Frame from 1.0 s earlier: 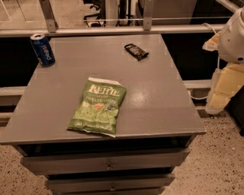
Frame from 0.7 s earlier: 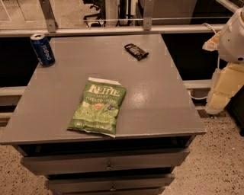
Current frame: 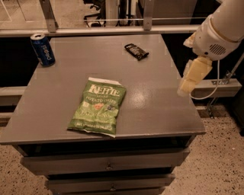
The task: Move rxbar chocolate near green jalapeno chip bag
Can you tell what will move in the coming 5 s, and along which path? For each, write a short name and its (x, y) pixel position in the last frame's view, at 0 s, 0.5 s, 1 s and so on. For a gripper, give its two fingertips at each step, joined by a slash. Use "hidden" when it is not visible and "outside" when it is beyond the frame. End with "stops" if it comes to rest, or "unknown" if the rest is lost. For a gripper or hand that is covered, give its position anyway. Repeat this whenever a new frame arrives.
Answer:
black chocolate RXBAR: (136, 52) (136, 52) (136, 52) (136, 52) (136, 52) (136, 52) (136, 52) (136, 52) (136, 52) (134, 50) (130, 48)
robot gripper with yellow fingers: (181, 94)/(185, 44) (158, 80)/(169, 40) (151, 76)/(166, 39) (147, 73)/(164, 40) (139, 64)/(156, 42) (130, 60)/(146, 40) (127, 59)/(143, 41) (130, 58)/(143, 44) (133, 57)/(142, 47) (134, 53)/(138, 48) (131, 51)/(134, 46)

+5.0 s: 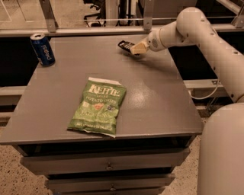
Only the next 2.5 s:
black chocolate RXBAR: (130, 48) (131, 50) (138, 64) (138, 76) (135, 81) (134, 84)
robot gripper with yellow fingers: (131, 51)/(134, 46) (133, 54)/(136, 47) (141, 67)/(143, 58) (142, 78)/(142, 68) (142, 84)/(138, 72) (146, 90)/(137, 64)

